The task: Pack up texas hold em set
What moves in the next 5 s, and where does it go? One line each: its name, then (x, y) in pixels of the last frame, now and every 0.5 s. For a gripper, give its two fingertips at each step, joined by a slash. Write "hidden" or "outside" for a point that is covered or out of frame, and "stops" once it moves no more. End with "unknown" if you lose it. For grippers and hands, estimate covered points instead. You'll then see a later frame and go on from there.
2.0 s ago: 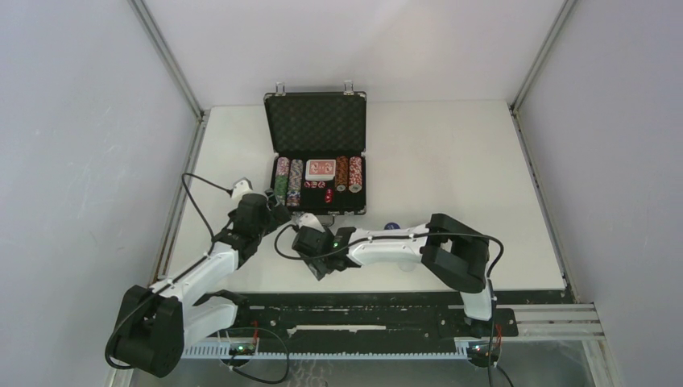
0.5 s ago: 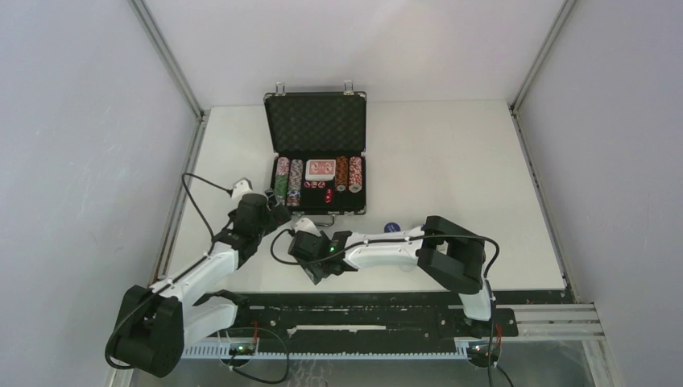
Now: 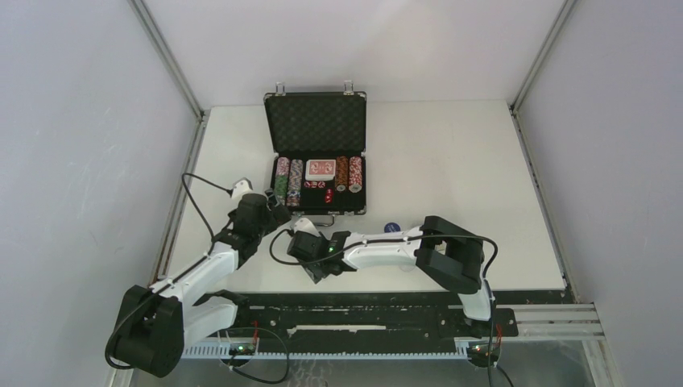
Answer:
robot's right gripper: (316, 272)/(327, 262) (316, 270)/(326, 262) (318, 268)/(328, 260) (319, 264)/(329, 256) (323, 252)/(334, 244) (314, 246)/(326, 237) stops

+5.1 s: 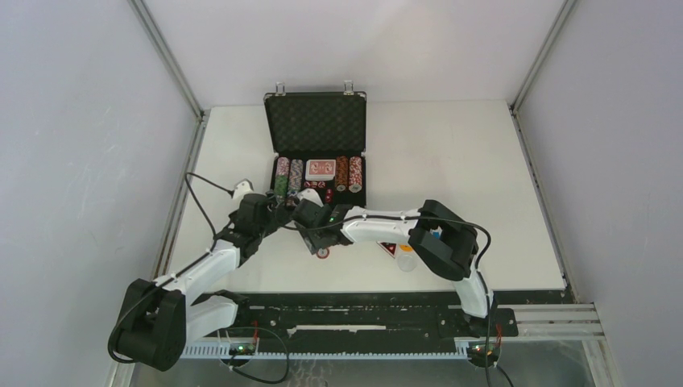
robot's left gripper: (261, 226)/(285, 212) (261, 226)/(285, 212) (261, 226)/(285, 212) (262, 226)/(286, 212) (262, 226)/(286, 212) (262, 226)/(286, 212) (262, 226)/(286, 212) (262, 226)/(286, 212) (262, 226)/(286, 212) (268, 223)/(291, 210) (287, 220)/(309, 210)
robot's right gripper: (315, 244)/(330, 234) (318, 240)/(333, 232) (318, 240)/(333, 232) (318, 244)/(334, 235) (318, 244)/(333, 236) (319, 244)/(331, 237) (320, 244)/(330, 238) (318, 246)/(328, 240) (319, 245)/(329, 240) (322, 243)/(332, 237) (330, 243)/(340, 236)

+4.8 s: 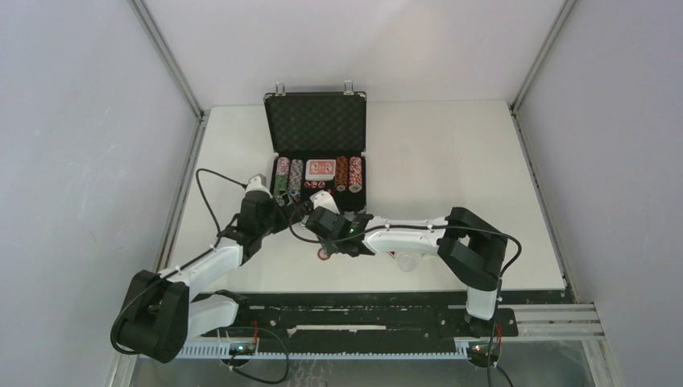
robot's left gripper: (281, 220)/(304, 209) (294, 221)/(316, 213) (318, 217)/(328, 213) (333, 219)/(338, 217) (337, 220)/(342, 218) (341, 221)/(346, 220) (346, 228)/(350, 226) (348, 230)/(352, 229) (350, 230)/(352, 229) (352, 230)/(352, 230) (355, 221)/(355, 221)
robot's right gripper: (328, 243)/(338, 237) (333, 241)/(342, 234) (336, 241)/(345, 233) (339, 239)/(348, 230) (345, 234)/(354, 226) (344, 235)/(353, 227) (348, 231)/(357, 223) (348, 233)/(357, 225) (346, 234)/(355, 226) (347, 235)/(355, 226) (346, 234)/(362, 220)

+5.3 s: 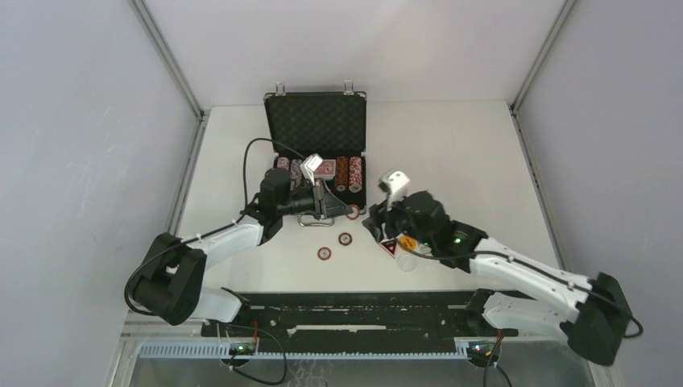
red and white poker chip: (352, 212) (349, 189) (341, 178) hidden hidden hidden hidden (355, 187) stops
robot's left gripper: (353, 210)/(353, 210) (350, 188)/(350, 188) (342, 176)/(342, 176) (344, 181)/(344, 181) (356, 185)/(356, 185) (357, 183)/(357, 183) (358, 184)/(358, 184) (359, 187)/(359, 187) stops
robot's right gripper: (364, 221)/(380, 209) (378, 209)/(392, 201) (378, 213)/(391, 206) stops

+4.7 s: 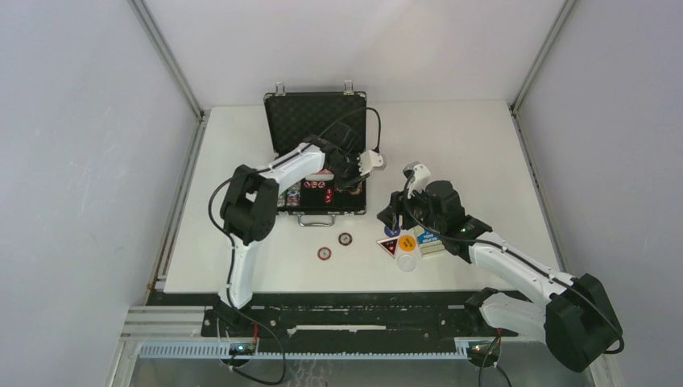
robot's left gripper: (355, 188)/(356, 190) (354, 186)/(355, 189) (353, 170)/(354, 174) (316, 145)/(330, 154) (253, 193)/(279, 179) (260, 206)/(284, 191) (264, 206)/(287, 192) stops
robot's right gripper: (379, 215)/(392, 208) (378, 215)/(392, 208) (378, 215)/(392, 209) (356, 228)/(371, 219) (319, 242)/(334, 229) (323, 248)/(338, 235) (324, 248)/(339, 235) (348, 211)/(348, 211) (357, 191)/(357, 191) (356, 197)/(356, 197) (353, 200)/(353, 200)

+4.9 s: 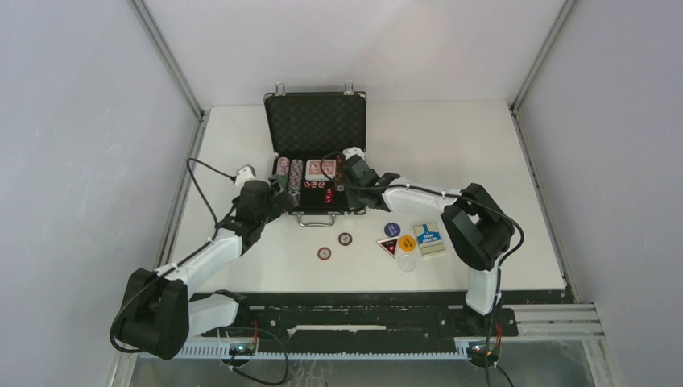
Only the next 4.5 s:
robot's right gripper: (352, 200)/(352, 200) (355, 203)/(355, 203) (361, 196)/(361, 196) (361, 191)/(361, 191) (363, 186)/(363, 186) (357, 186)/(357, 186) (344, 202)/(357, 197) (333, 241)/(348, 232) (337, 241)/(352, 233) (340, 242)/(353, 234)

